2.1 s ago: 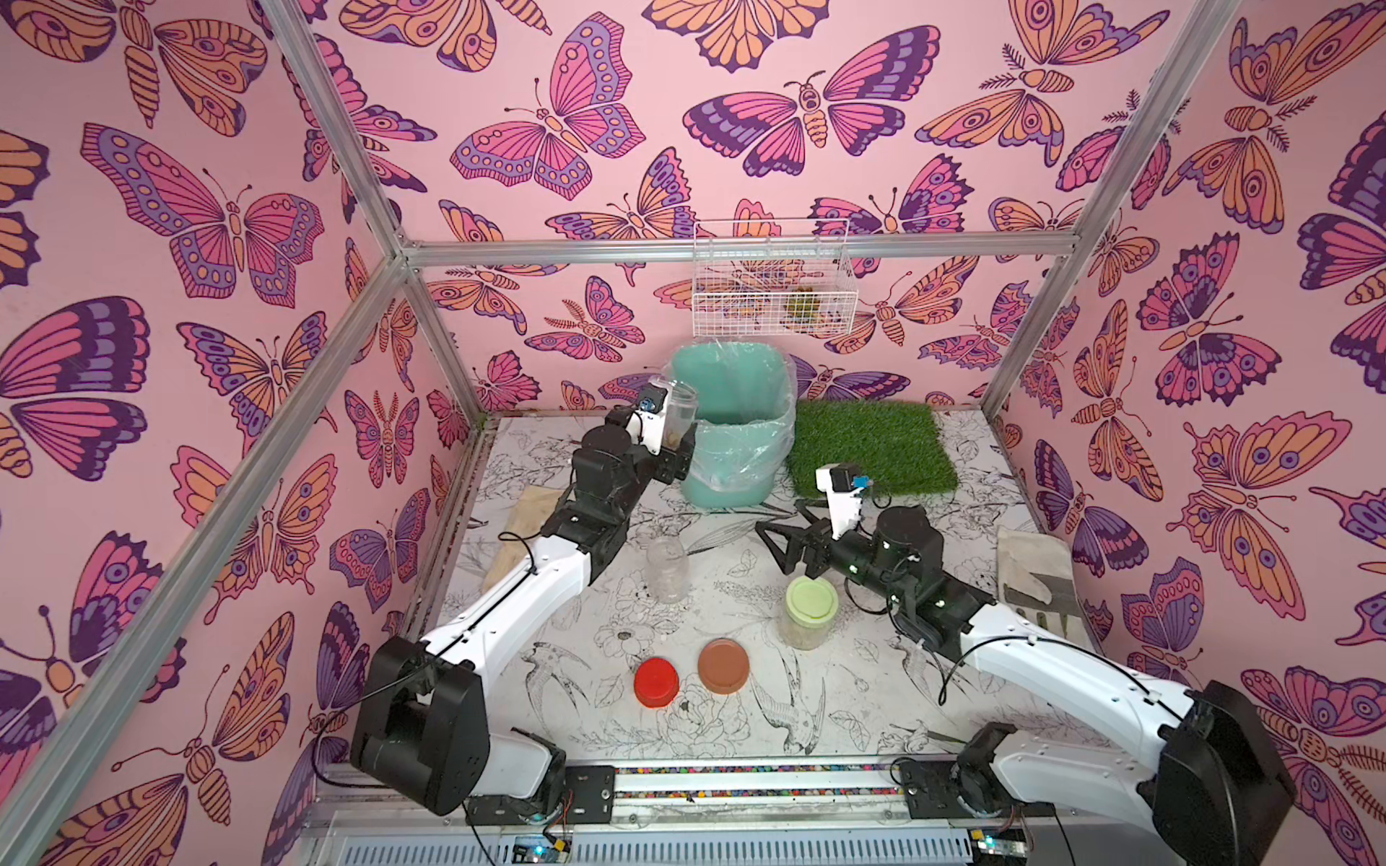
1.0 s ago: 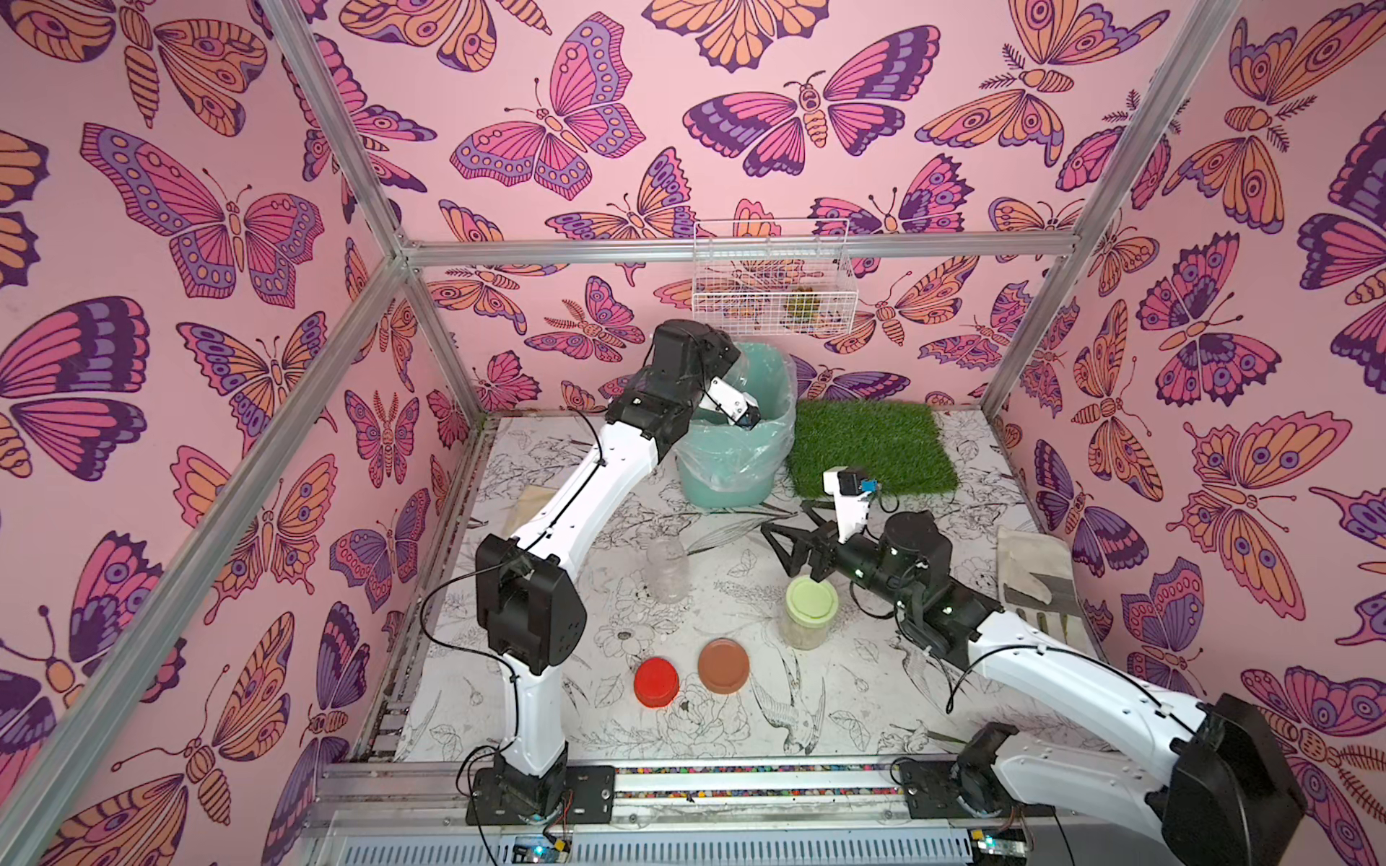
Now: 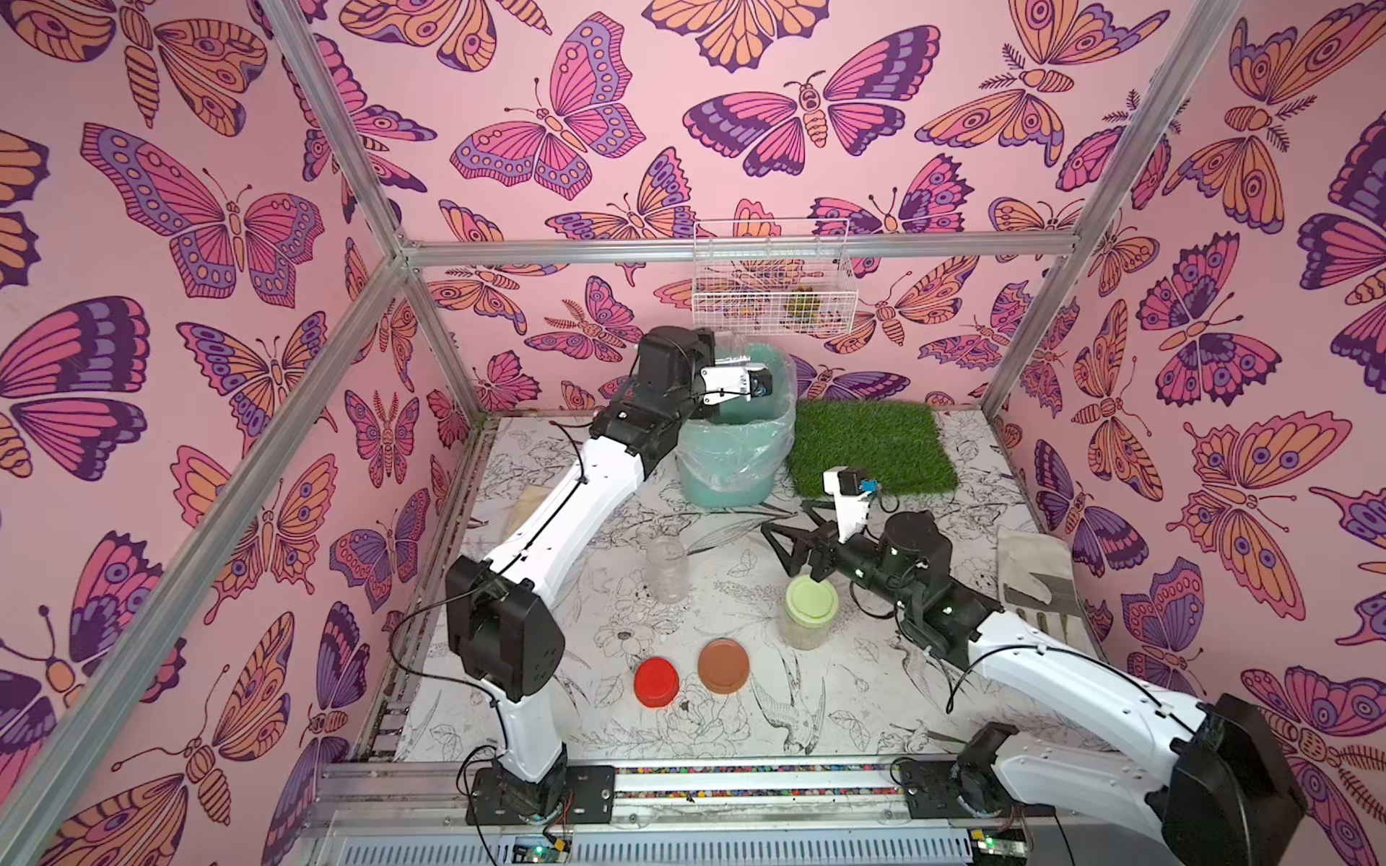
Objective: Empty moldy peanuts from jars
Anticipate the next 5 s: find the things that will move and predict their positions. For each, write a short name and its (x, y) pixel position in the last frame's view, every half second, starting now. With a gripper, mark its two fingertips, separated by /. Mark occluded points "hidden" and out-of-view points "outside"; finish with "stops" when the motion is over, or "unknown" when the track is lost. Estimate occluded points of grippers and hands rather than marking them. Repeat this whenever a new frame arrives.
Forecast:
clear plastic jar: (732, 362) (697, 398) (680, 407) (686, 364) (725, 373) (742, 382) (721, 383) (684, 380) (655, 385) (679, 374) (716, 369)
robot's left gripper: (708, 332)/(712, 383) (670, 378)/(715, 409) (651, 393)/(702, 414) (671, 340)/(700, 388) (717, 323)/(692, 364) (730, 338)/(699, 374) (712, 327)/(711, 377) (654, 351)/(699, 385) (611, 390)/(664, 405) (631, 363)/(670, 404) (714, 335)/(688, 376)

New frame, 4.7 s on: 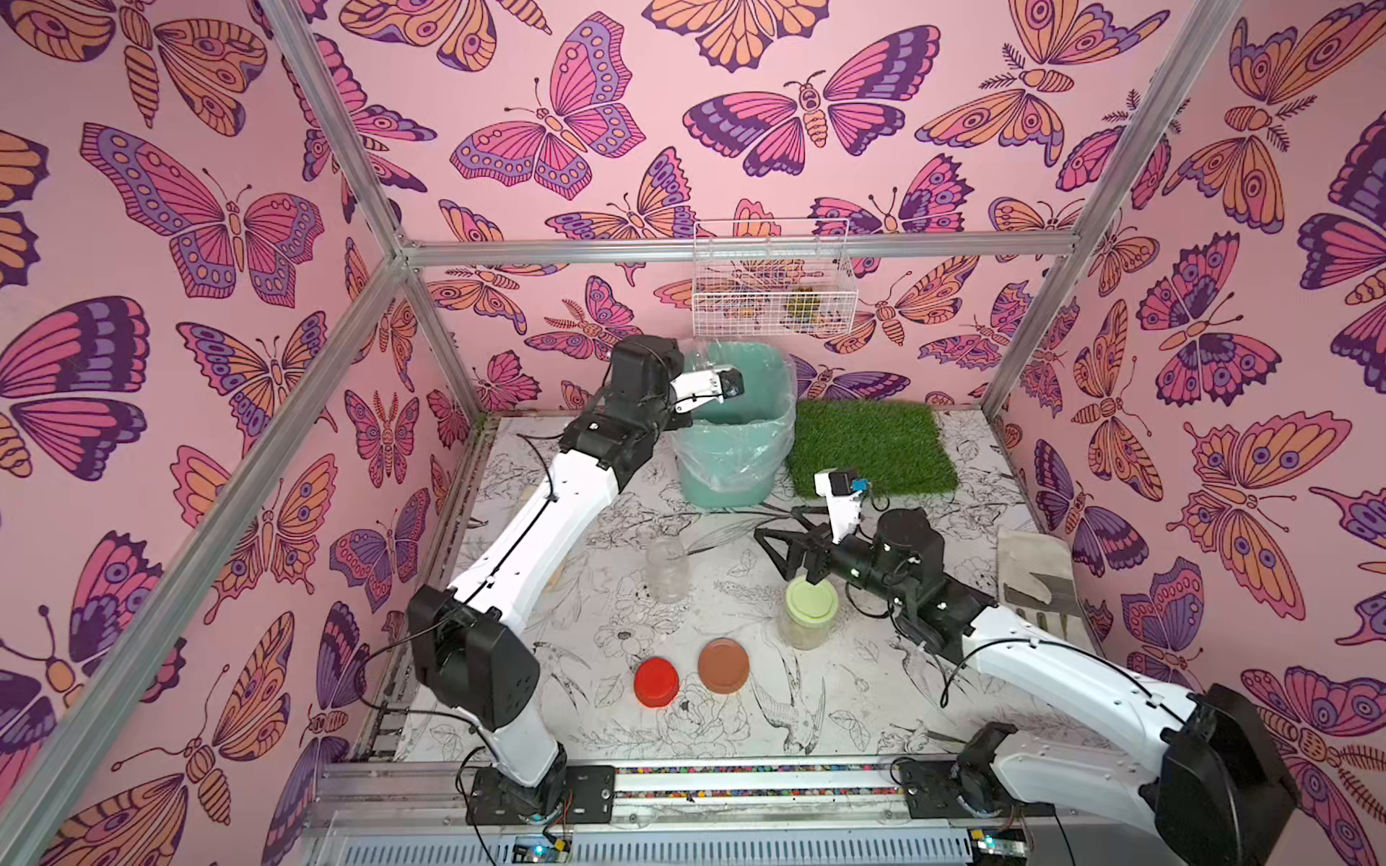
clear plastic jar: (702, 364) (726, 373) (738, 382) (704, 385) (670, 388) (665, 390) (701, 390) (738, 390) (710, 359) (689, 353) (667, 347)
robot's left gripper: (667, 343)/(678, 395) (723, 327)/(694, 365) (726, 330)/(703, 372) (677, 342)/(703, 390) (614, 382)/(665, 405) (631, 358)/(670, 400) (727, 354)/(698, 392) (729, 345)/(699, 382) (686, 333)/(698, 386) (607, 381)/(655, 411) (612, 364)/(655, 402)

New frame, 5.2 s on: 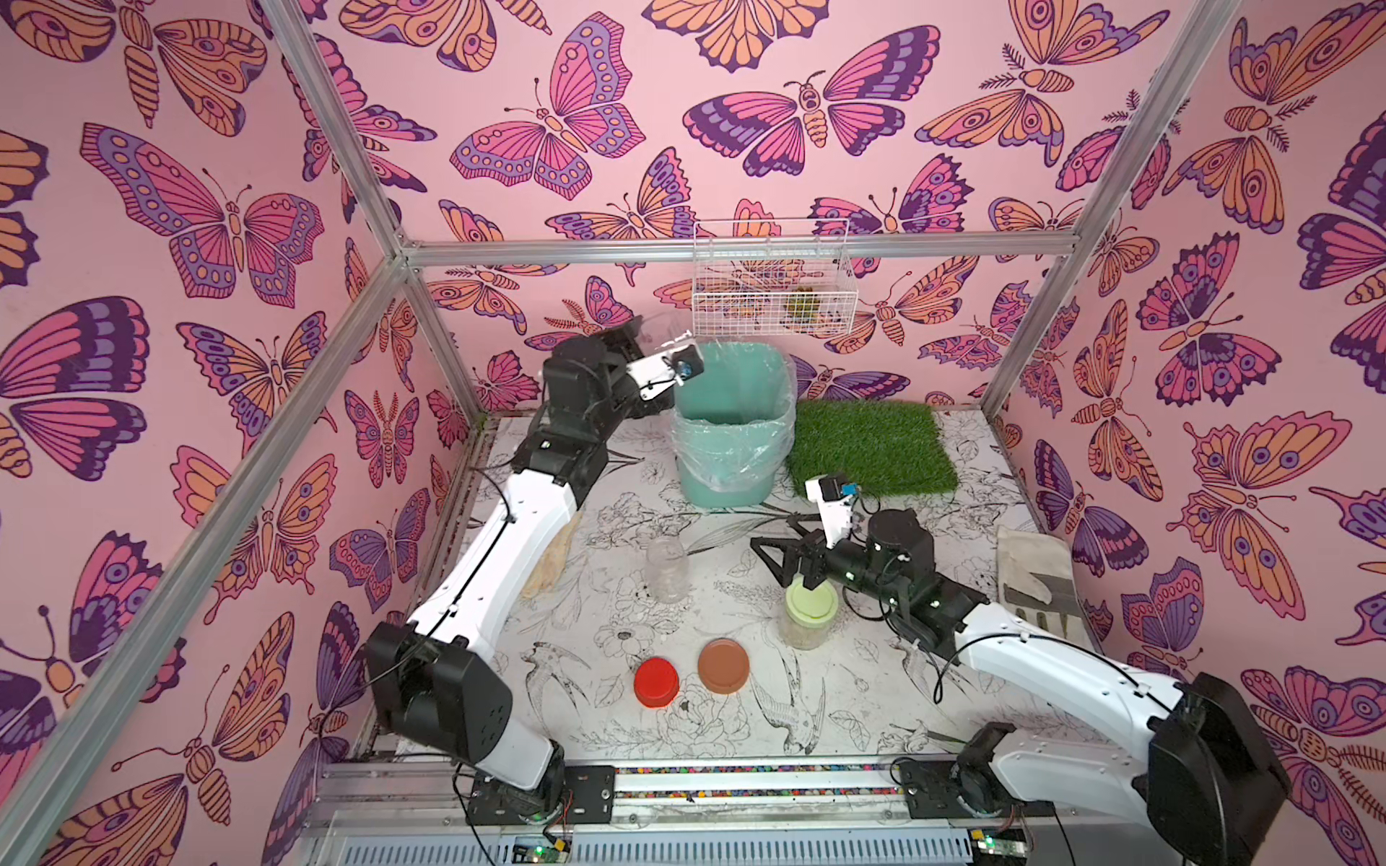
clear plastic jar: (658, 344) (710, 371) (744, 385) (705, 358) (673, 360) (660, 352) (681, 327) (748, 387) (737, 369) (698, 363) (645, 394)
robot's left gripper: (643, 321)/(670, 371) (750, 359)/(718, 395) (741, 348)/(712, 387) (686, 327)/(692, 382) (647, 346)/(686, 385) (638, 349)/(680, 384) (682, 297)/(693, 355) (734, 350)/(701, 386) (724, 332)/(704, 379) (674, 333)/(699, 383) (621, 395)/(669, 417)

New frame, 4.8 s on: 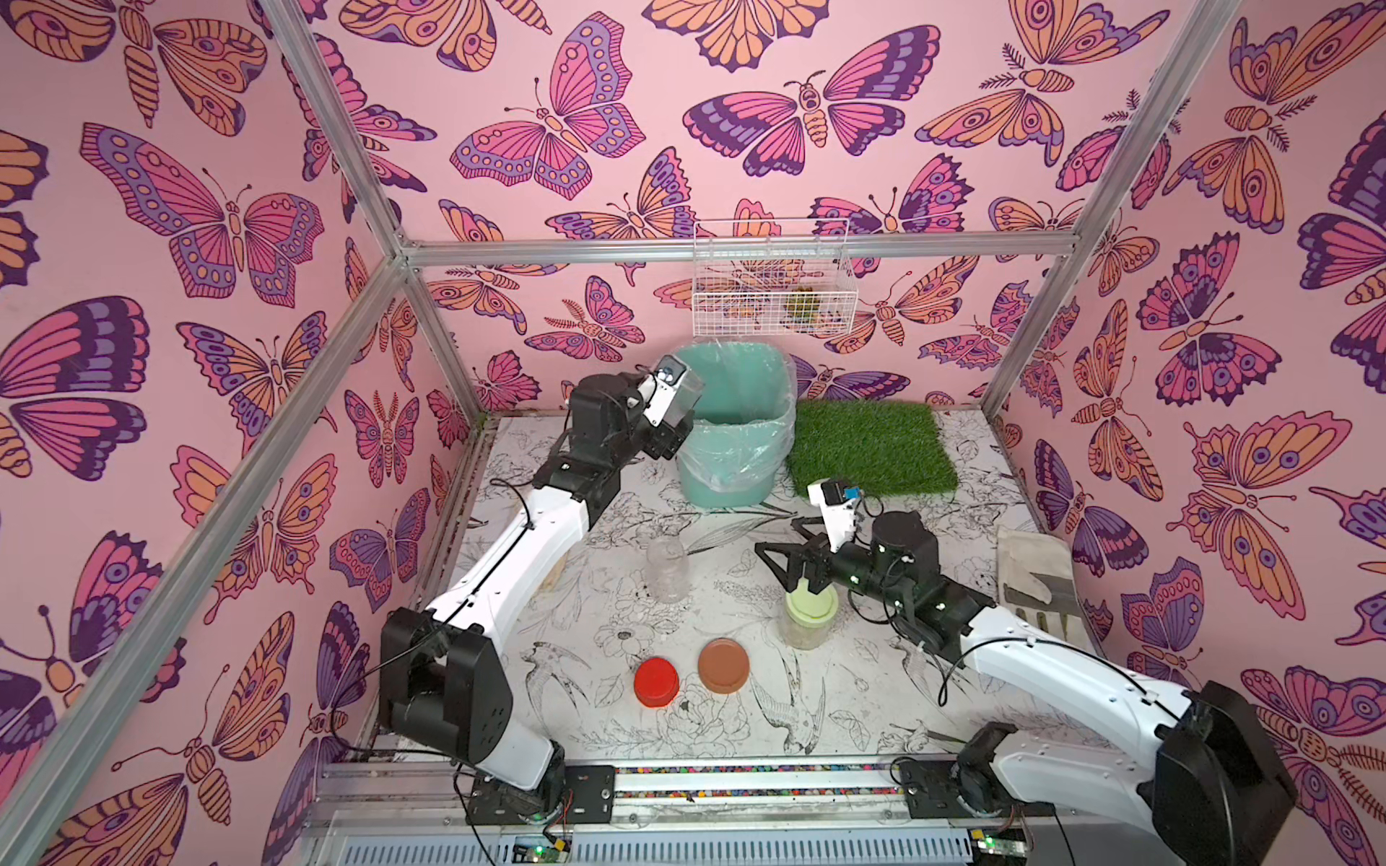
clear plastic jar: (676, 392) (598, 396) (650, 390) (701, 384) (743, 380) (728, 367) (716, 362) (710, 360) (703, 351) (687, 347) (636, 364)
robot's left gripper: (648, 379)/(691, 412) (571, 390)/(623, 399) (581, 383)/(632, 399) (710, 312)/(700, 361) (724, 334)/(695, 373) (706, 309)/(694, 358) (692, 340)/(675, 386) (673, 310)/(664, 359) (672, 335)/(659, 382) (651, 304)/(661, 355) (588, 351)/(640, 373)

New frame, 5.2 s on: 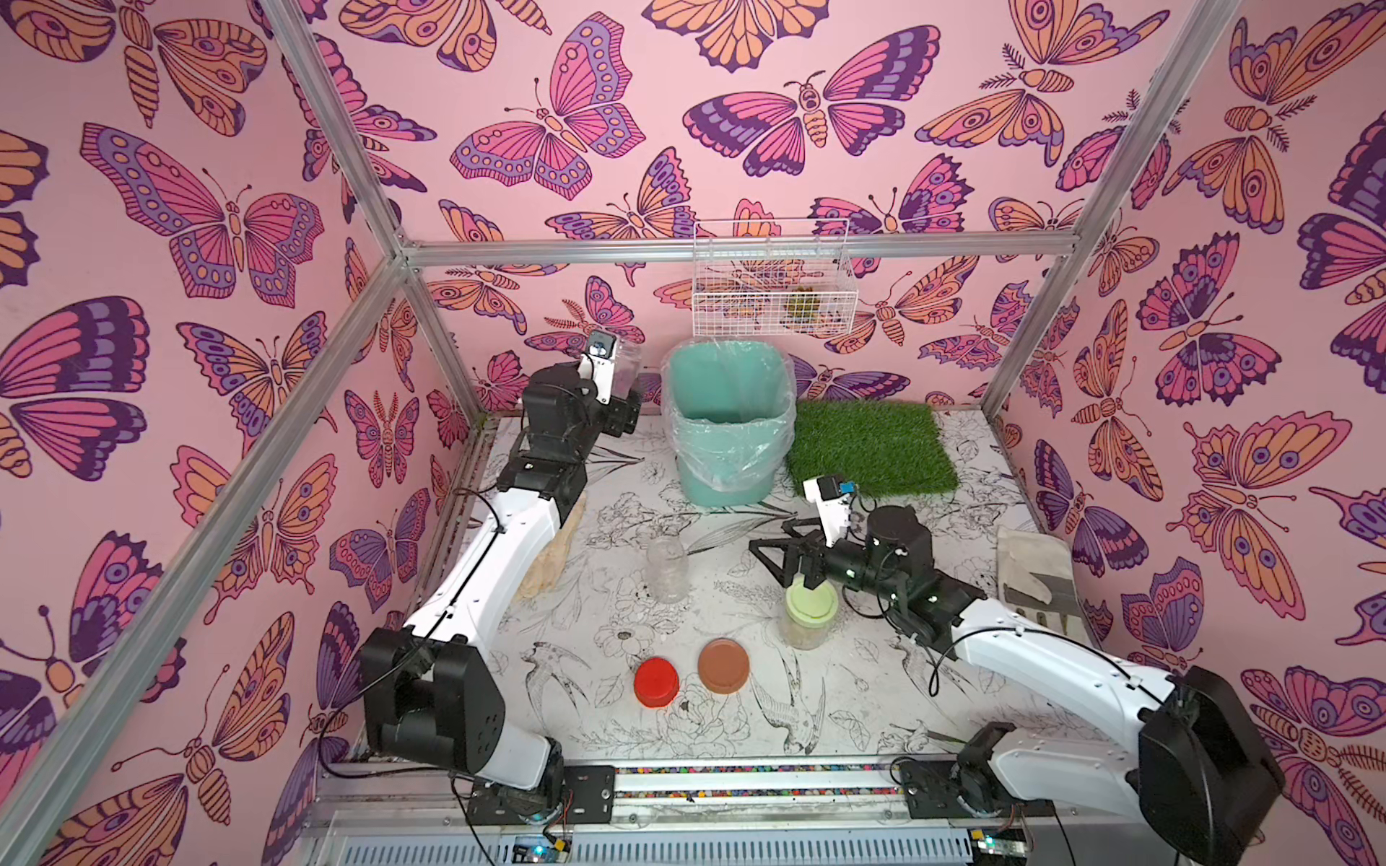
clear plastic jar: (615, 370) (632, 338) (723, 374) (740, 367) (703, 332) (718, 370) (717, 358) (708, 364) (700, 370) (695, 354) (654, 358)
robot's left gripper: (585, 364)/(637, 381) (609, 326)/(651, 367) (733, 343)/(704, 381) (721, 324)/(699, 368) (680, 301)/(683, 355) (696, 346)/(681, 392) (689, 291)/(684, 343) (671, 349)/(658, 394) (672, 338)/(667, 386) (675, 335)/(668, 384) (642, 315)/(666, 363)
robot's right gripper: (753, 545)/(783, 526) (750, 544)/(780, 524) (755, 549)/(786, 529) (758, 547)/(789, 528) (767, 516)/(795, 505) (770, 514)/(797, 504) (777, 503)/(807, 492) (777, 506)/(807, 496) (775, 489)/(808, 476) stops

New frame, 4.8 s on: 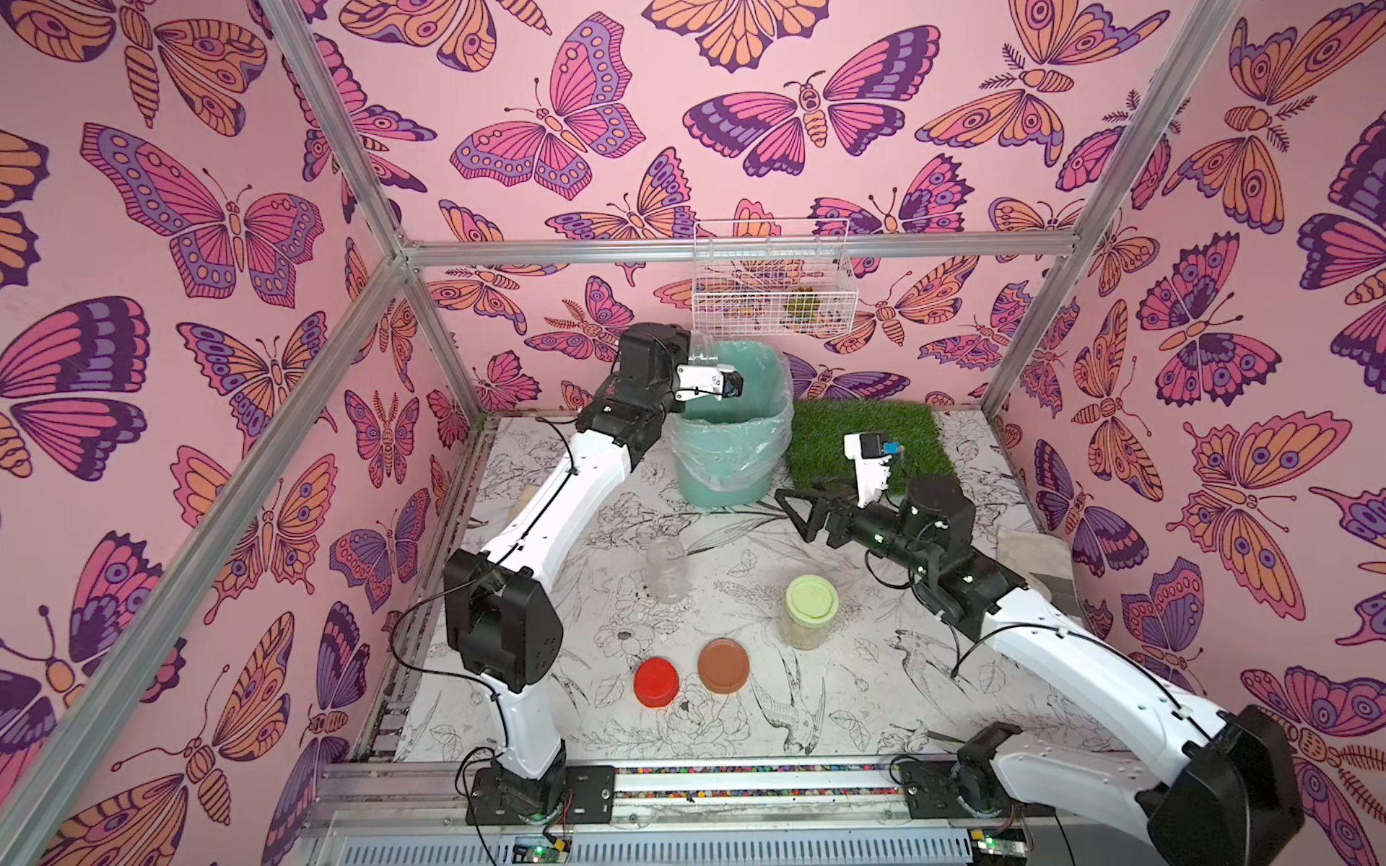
clear plastic jar: (704, 362) (596, 353) (553, 377) (653, 377) (735, 371) (700, 339) (650, 333) (609, 362) (736, 373) (732, 360) (716, 403)
robot's left gripper: (677, 328)/(674, 377) (566, 343)/(619, 368) (518, 399)/(573, 397) (628, 313)/(661, 359) (713, 331)/(689, 371) (683, 311)/(685, 362) (586, 334)/(638, 358) (574, 355)/(627, 373) (714, 343)/(696, 384) (707, 319)/(694, 365) (663, 333)/(686, 384)

